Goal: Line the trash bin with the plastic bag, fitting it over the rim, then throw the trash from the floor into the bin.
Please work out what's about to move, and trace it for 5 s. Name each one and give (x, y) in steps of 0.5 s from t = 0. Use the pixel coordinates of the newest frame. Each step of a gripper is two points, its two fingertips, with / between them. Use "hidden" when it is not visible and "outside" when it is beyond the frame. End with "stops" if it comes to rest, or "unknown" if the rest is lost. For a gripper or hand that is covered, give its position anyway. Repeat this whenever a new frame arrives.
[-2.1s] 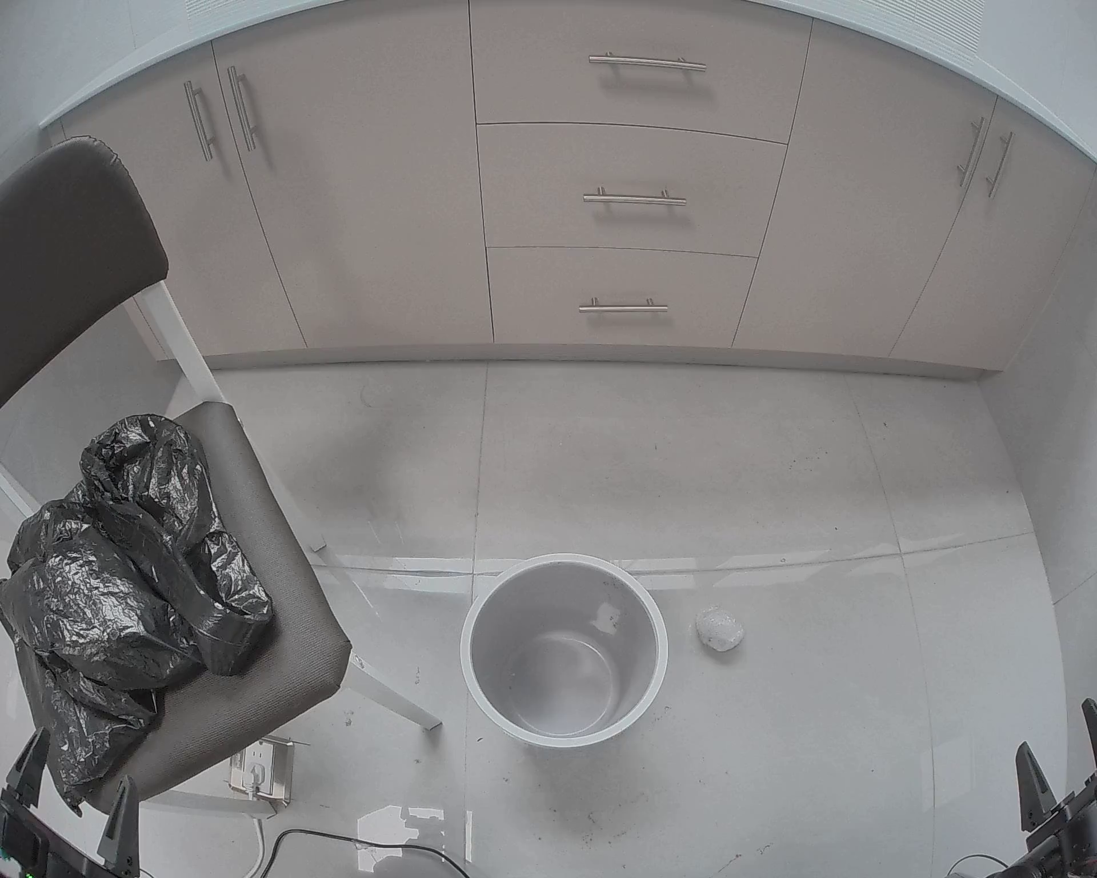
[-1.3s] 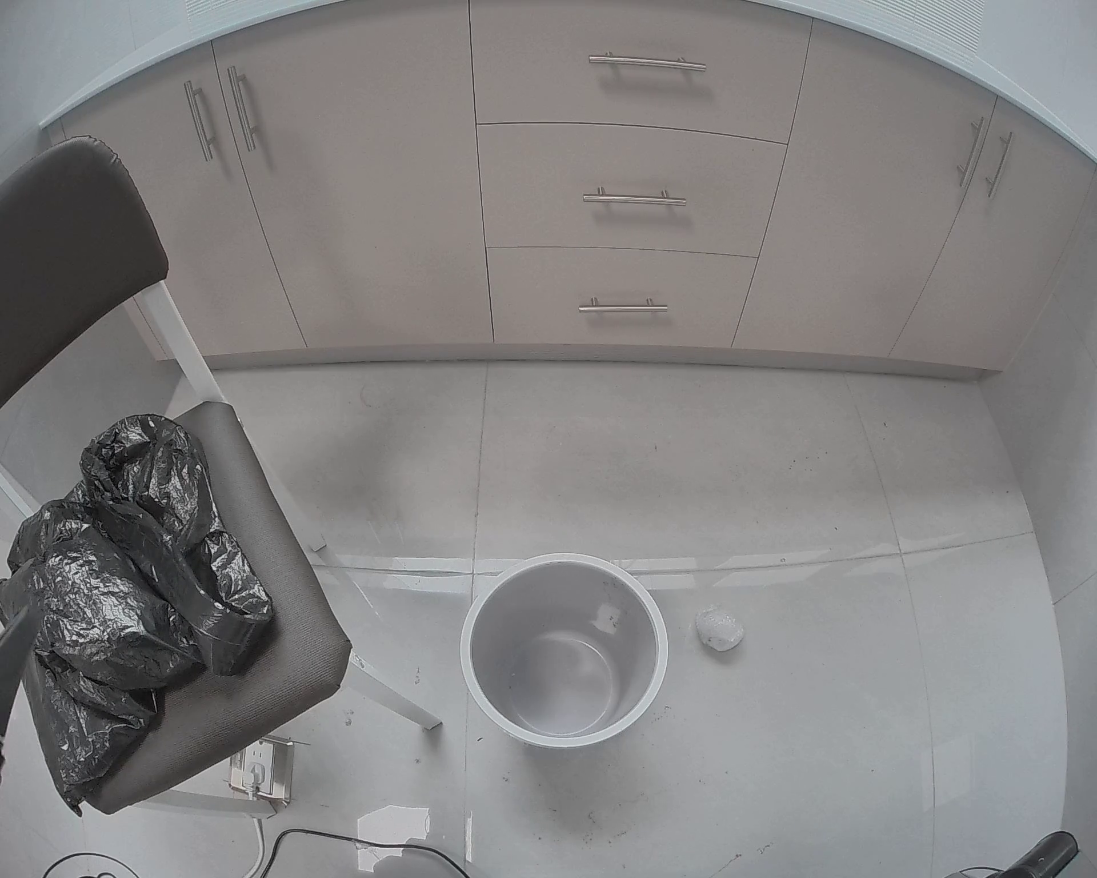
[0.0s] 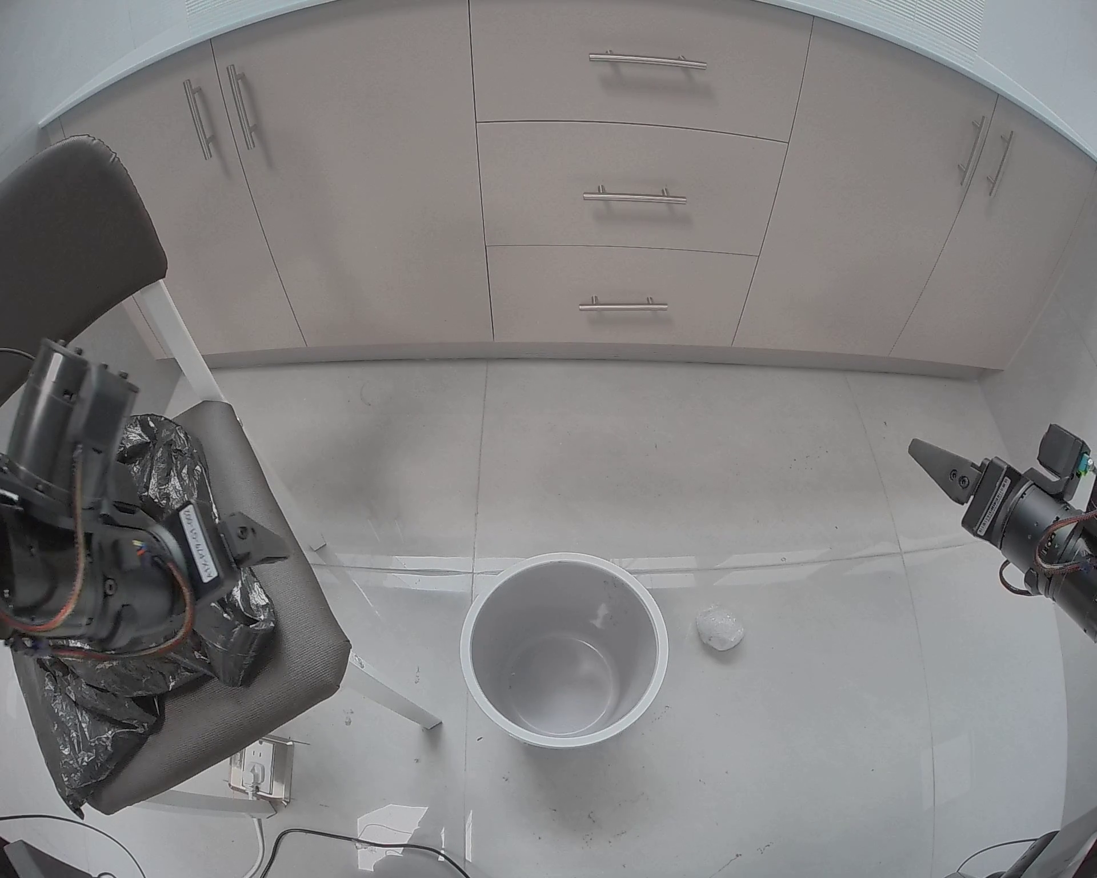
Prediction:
black plastic bag: (129, 592) (129, 592) (129, 592) (129, 593) (127, 593) (126, 593) (134, 599) (192, 627) (316, 704) (388, 772) (394, 785)
robot's left gripper: (192, 613)/(281, 553) (173, 638)/(252, 576) (183, 647)/(262, 589) (179, 658)/(256, 602) (166, 654)/(239, 596) (162, 654)/(227, 602) (193, 639)/(196, 637) (288, 573)/(292, 571) (385, 806)/(384, 813) outside outside
robot's right gripper: (918, 445)/(974, 476) (915, 449)/(971, 479) (912, 454)/(969, 483) (912, 455)/(968, 485) (911, 458)/(968, 488) (910, 460)/(967, 489) (911, 460)/(968, 489) (908, 467)/(965, 494) (873, 526)/(932, 521) (732, 570)/(805, 536) (627, 691)/(709, 626)

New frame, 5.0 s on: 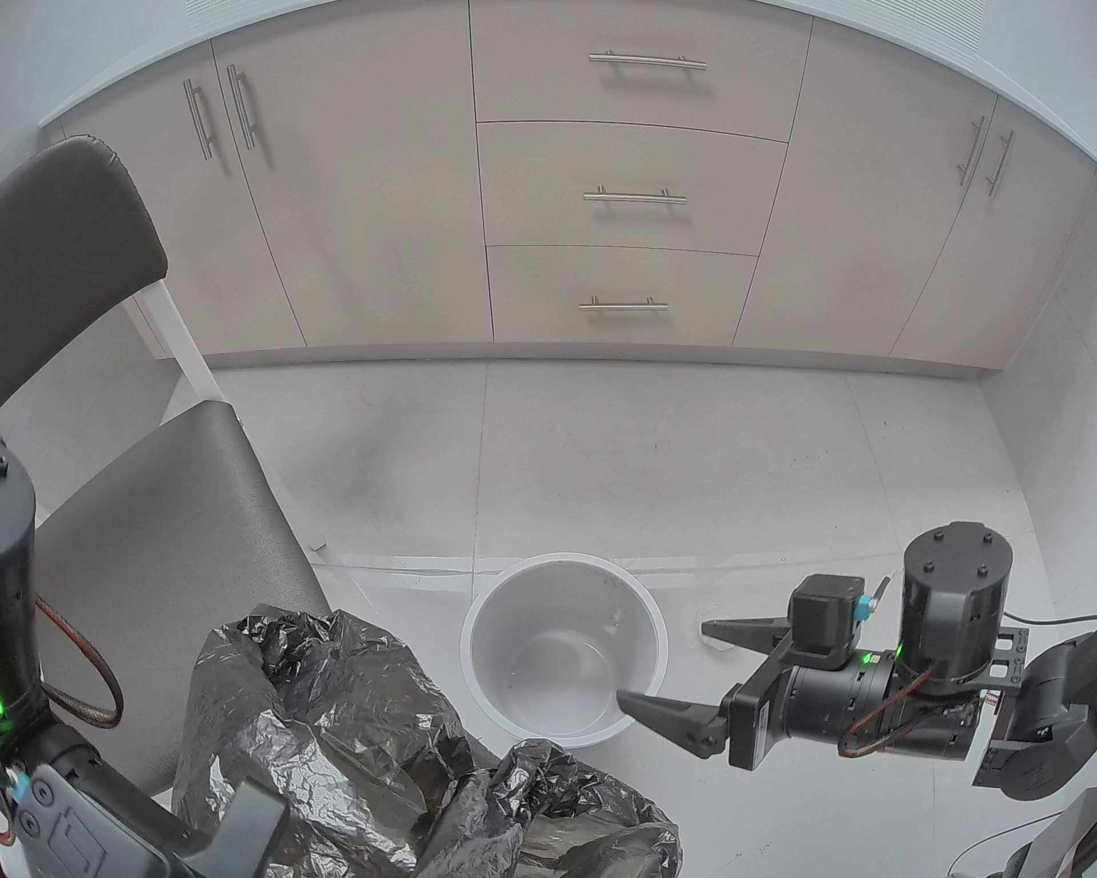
black plastic bag: (394, 785) (372, 768) (393, 741) (449, 682) (470, 668) (467, 684) (464, 700) (485, 680) (523, 635) (605, 607) (674, 610)
robot's left gripper: outside outside (594, 872)/outside (680, 832)/(681, 844) (702, 864)/(703, 876) (700, 865)/(700, 877) (699, 867)/outside (692, 873)/outside (644, 784)/(646, 795) (565, 471)/(569, 473) (598, 559)/(601, 560)
robot's right gripper: (627, 691)/(709, 626) (572, 836)/(655, 745) outside/(622, 828) (601, 808)/(693, 727) (623, 694)/(717, 634) (590, 777)/(680, 705) (544, 747)/(635, 684) (575, 703)/(588, 695) (646, 638)/(650, 636) (704, 595)/(707, 593) (708, 592)/(712, 590)

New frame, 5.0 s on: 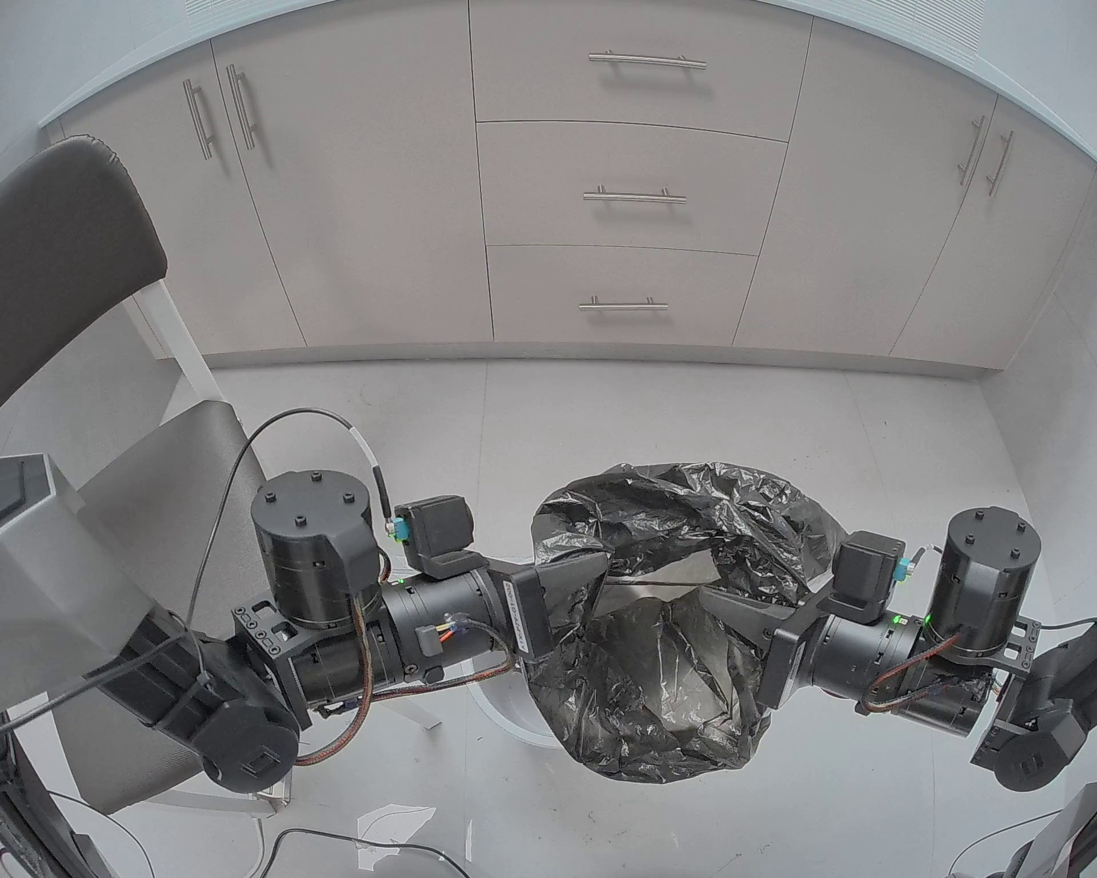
black plastic bag: (674, 610) (627, 611) (573, 629) (548, 645) (533, 651) (540, 655) (544, 649) (536, 655) (534, 665) (540, 664) (547, 662)
robot's left gripper: (598, 559)/(601, 560) (577, 551)/(581, 551) (521, 551)/(524, 551) (481, 591)/(484, 591) (452, 638)/(456, 638) (475, 601)/(478, 601) (478, 590)/(482, 590) (466, 605)/(470, 605) (461, 650)/(464, 651) (472, 663)/(476, 664) (477, 651)/(480, 652)
robot's right gripper: (708, 592)/(712, 590) (640, 600)/(643, 598) (568, 652)/(572, 650) (549, 682)/(553, 681) (541, 683)/(544, 682) (545, 683)/(548, 682) (541, 667)/(545, 667) (542, 659)/(545, 659) (539, 706)/(542, 706) (554, 707)/(557, 707) (584, 674)/(587, 674)

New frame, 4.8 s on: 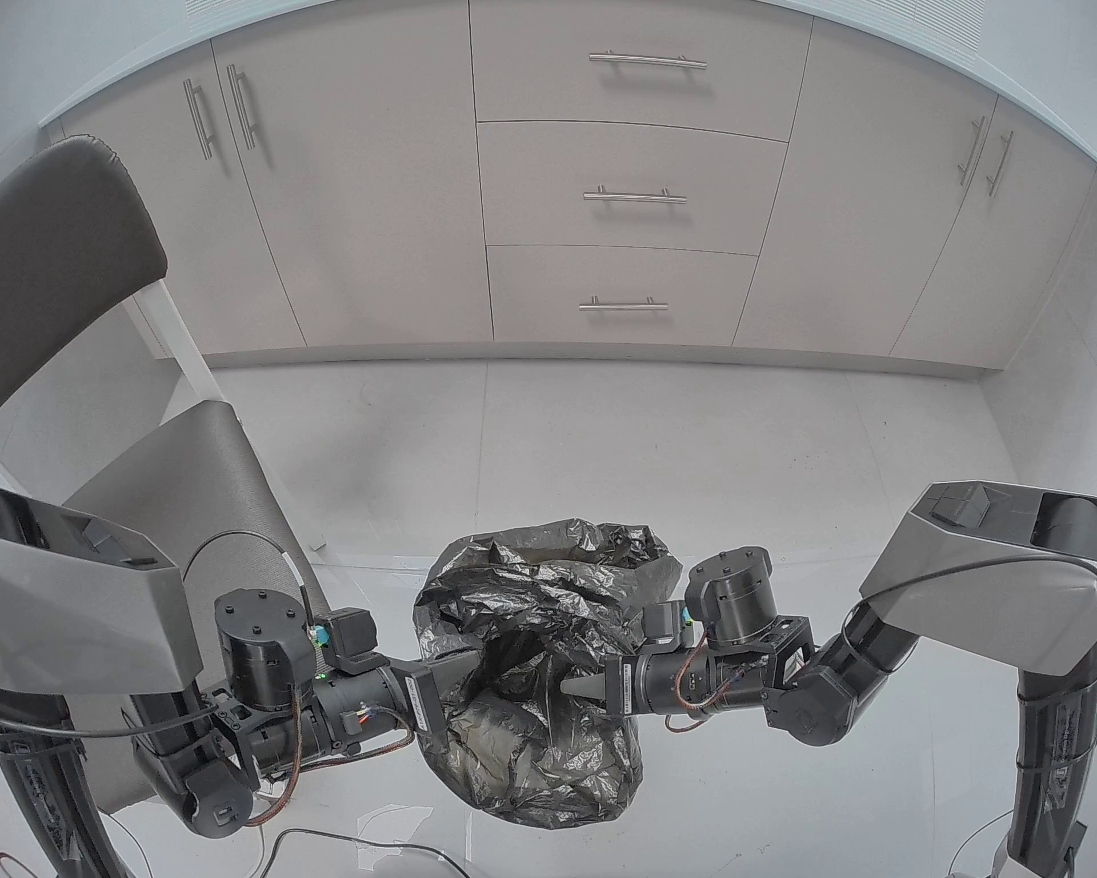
black plastic bag: (542, 664) (556, 660) (571, 657) (582, 653) (581, 650) (578, 649) (576, 648) (578, 648) (574, 641) stops
robot's left gripper: (472, 657)/(475, 657) (487, 649)/(490, 650) (486, 640)/(489, 640) (489, 617)/(492, 618) (479, 618)/(482, 618) (465, 614)/(468, 614) (457, 611)/(459, 611) (468, 619)/(471, 619) stops
robot's right gripper: (566, 685)/(569, 685) (607, 666)/(610, 666) (636, 658)/(639, 658) (667, 653)/(670, 653) (670, 650)/(672, 650) (666, 646)/(669, 645) (665, 645)/(668, 645) (666, 648)/(669, 647) (655, 669)/(724, 644) (610, 666)/(684, 630) (603, 632)/(679, 601)

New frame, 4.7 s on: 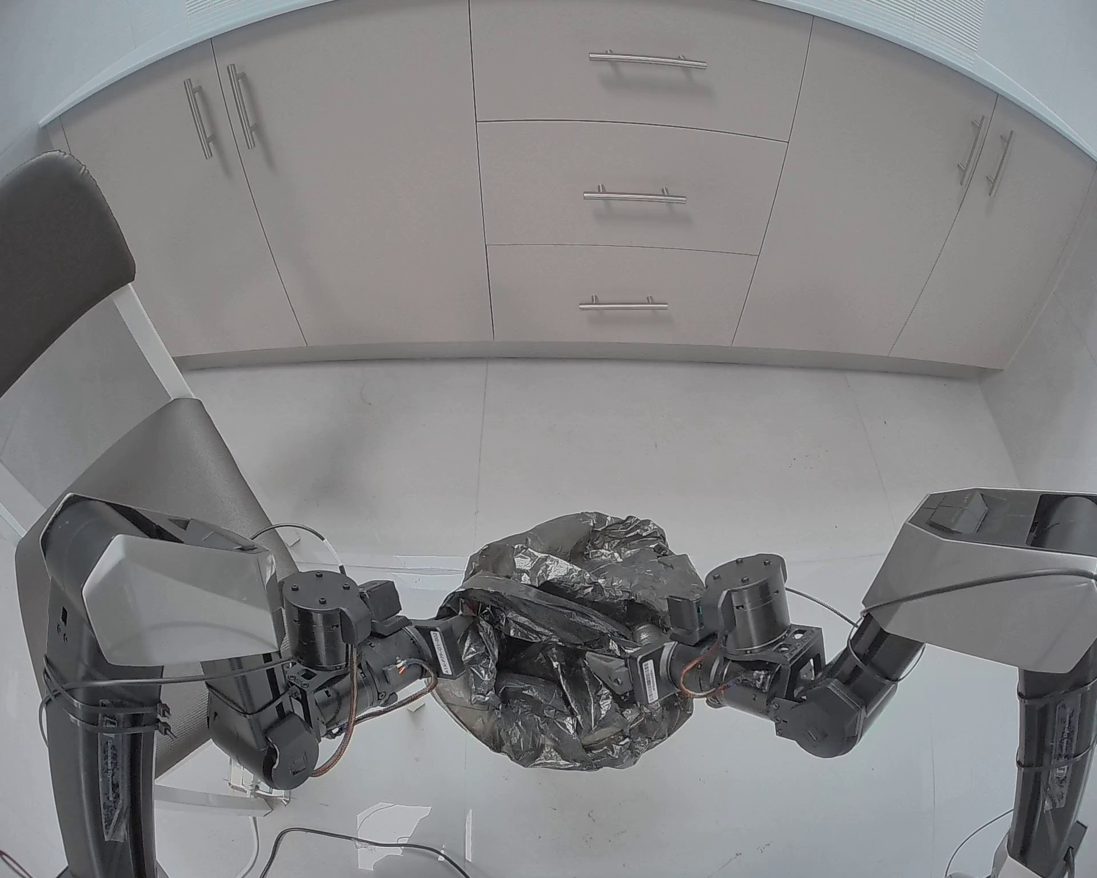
robot's right gripper: (595, 652)/(670, 618) (624, 621)/(701, 590) (667, 556)/(739, 541) (650, 589)/(720, 571) (614, 627)/(685, 602) (612, 632)/(682, 608) (619, 625)/(689, 603) (633, 551)/(708, 538) (658, 509)/(729, 504) (661, 537)/(729, 531) (634, 570)/(703, 559)

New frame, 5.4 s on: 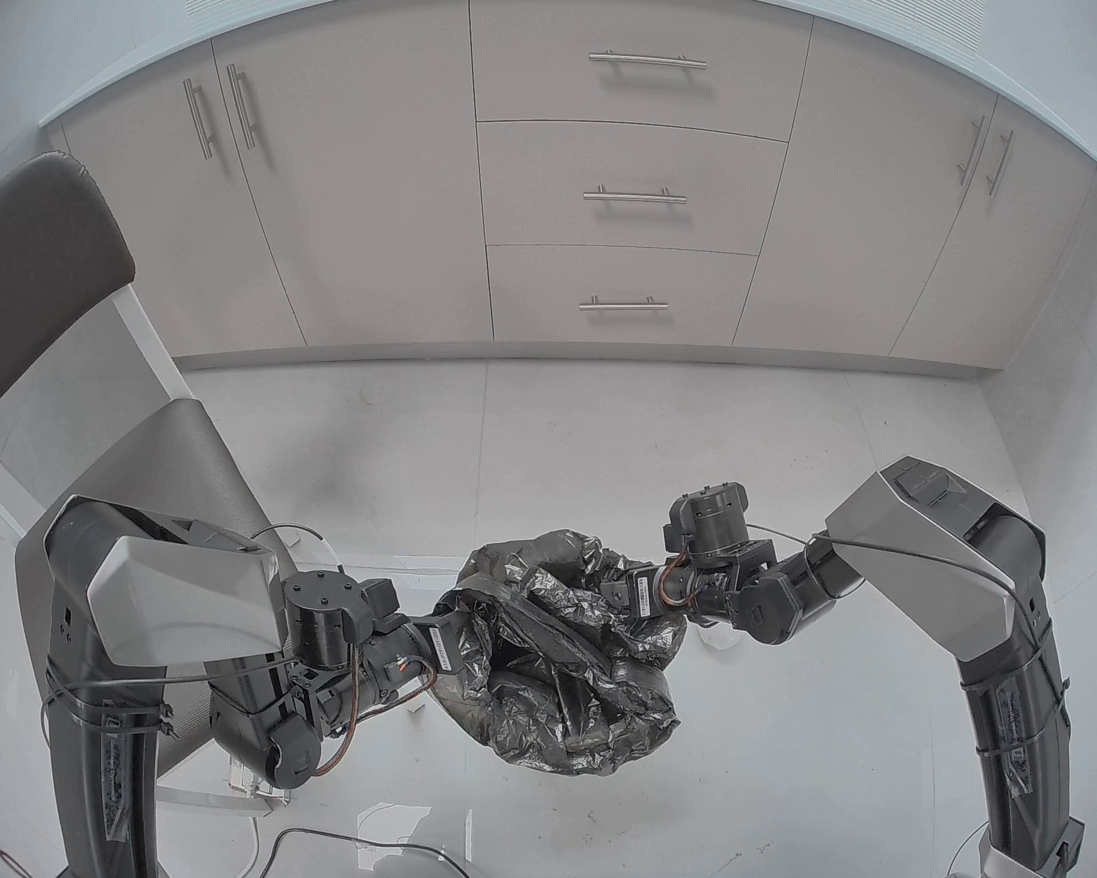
robot's right gripper: (609, 585)/(678, 571) (595, 598)/(664, 582) (600, 599)/(667, 584) (601, 593)/(669, 578) (611, 575)/(686, 563) (639, 552)/(712, 544) (635, 579)/(706, 569) (624, 578)/(693, 568) (619, 588)/(686, 578) (616, 599)/(683, 588) (612, 598)/(680, 586)

